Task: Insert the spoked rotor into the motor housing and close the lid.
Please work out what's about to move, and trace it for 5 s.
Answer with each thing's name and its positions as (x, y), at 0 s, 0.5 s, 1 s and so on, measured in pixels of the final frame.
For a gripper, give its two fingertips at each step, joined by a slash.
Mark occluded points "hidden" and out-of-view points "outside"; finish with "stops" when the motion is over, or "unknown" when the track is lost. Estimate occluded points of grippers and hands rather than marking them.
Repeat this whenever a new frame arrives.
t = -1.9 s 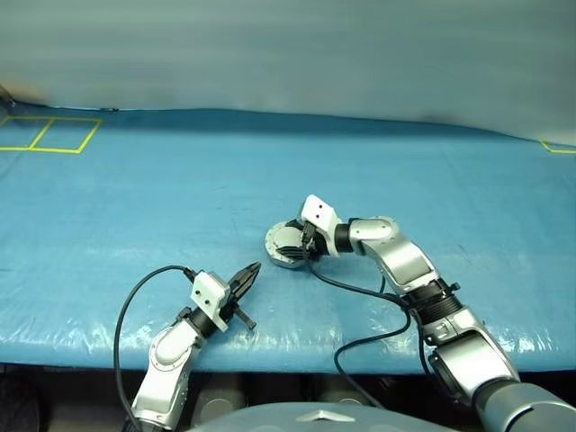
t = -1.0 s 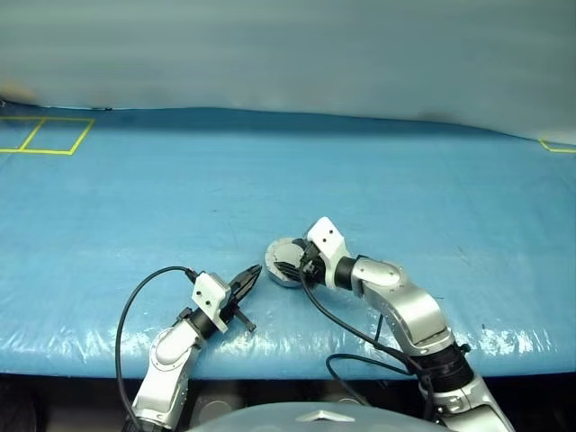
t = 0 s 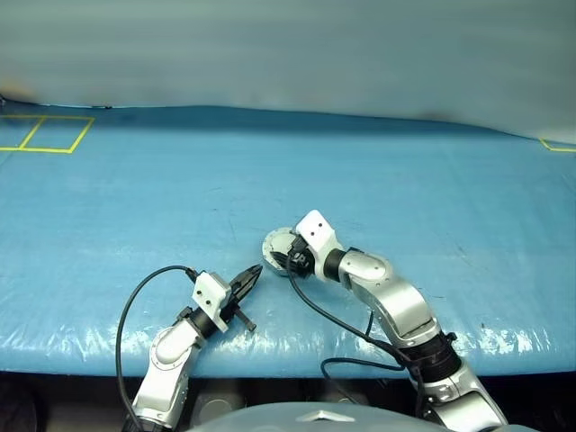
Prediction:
round grey lid: (285, 249) (286, 248) (286, 247) (286, 245) (287, 246) (286, 246) (284, 247) (282, 245) (272, 241) (284, 231) (284, 232)
round motor housing: (286, 255) (287, 254) (286, 254) (287, 251) (288, 250) (287, 251) (286, 252) (285, 250) (280, 245) (285, 237) (285, 237)
right gripper: (271, 253)/(292, 231) (271, 248)/(292, 230) (271, 248)/(292, 229) (271, 248)/(291, 227) (272, 249)/(290, 228) (272, 249)/(289, 228) (270, 248)/(287, 228) (268, 252)/(283, 228) (259, 243)/(277, 225) (269, 230)/(292, 216) (268, 232)/(292, 217)

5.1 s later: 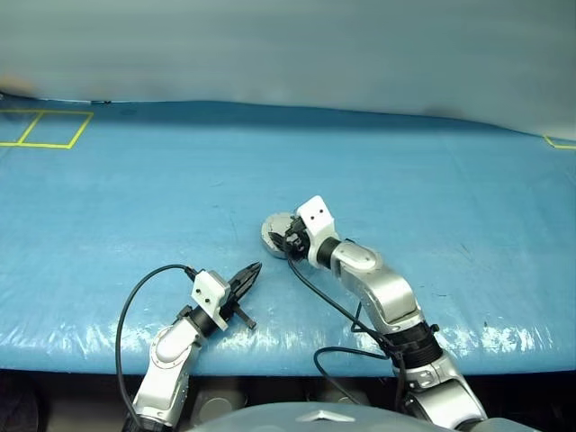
round grey lid: (284, 232) (284, 232) (286, 229) (288, 232) (286, 253) (284, 255) (284, 255) (288, 256) (289, 256) (287, 252) (286, 246)
round motor housing: (284, 238) (284, 238) (287, 234) (289, 238) (286, 257) (284, 260) (284, 260) (288, 262) (289, 262) (286, 257) (286, 252)
left gripper: (259, 262)/(262, 265) (258, 262)/(261, 264) (258, 262)/(261, 264) (239, 240)/(241, 242) (229, 220)/(231, 223) (261, 234)/(263, 237) (265, 243)/(267, 246) (271, 246)/(273, 249) (271, 246)/(272, 249) (268, 243)/(270, 246) (263, 241)/(264, 245)
right gripper: (268, 232)/(292, 217) (268, 234)/(291, 216) (271, 231)/(292, 213) (274, 234)/(295, 217) (271, 256)/(292, 236) (268, 257)/(290, 238) (268, 258)/(290, 238) (269, 267)/(296, 241) (286, 267)/(311, 255) (277, 269)/(285, 272) (280, 268)/(283, 273)

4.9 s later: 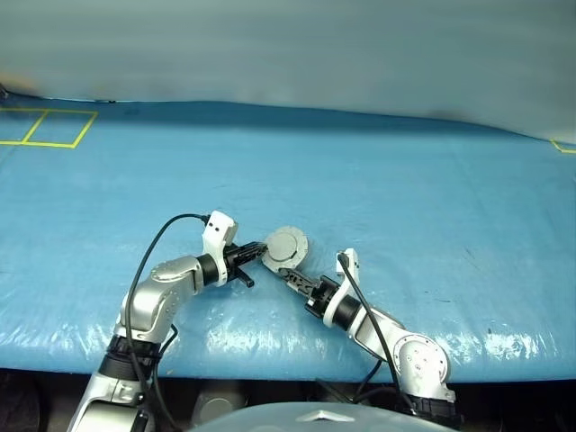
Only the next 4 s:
round grey lid: (285, 247) (290, 241) (285, 230) (257, 227) (236, 210) (218, 190) (211, 172) (215, 183) (220, 193)
round motor housing: (284, 253) (291, 247) (286, 235) (259, 232) (239, 216) (220, 196) (212, 179) (216, 189) (220, 200)
left gripper: (265, 245)/(267, 247) (253, 226)/(252, 233) (244, 213)/(240, 233) (251, 209)/(248, 229) (237, 194)/(237, 214) (219, 175)/(221, 195) (212, 162)/(213, 181) (215, 191)/(207, 206) (217, 219)/(201, 232)
right gripper: (279, 269)/(282, 274) (285, 261)/(288, 269) (280, 250)/(282, 258) (255, 251)/(259, 259) (257, 258)/(270, 257) (264, 266)/(288, 253) (271, 267)/(302, 248) stops

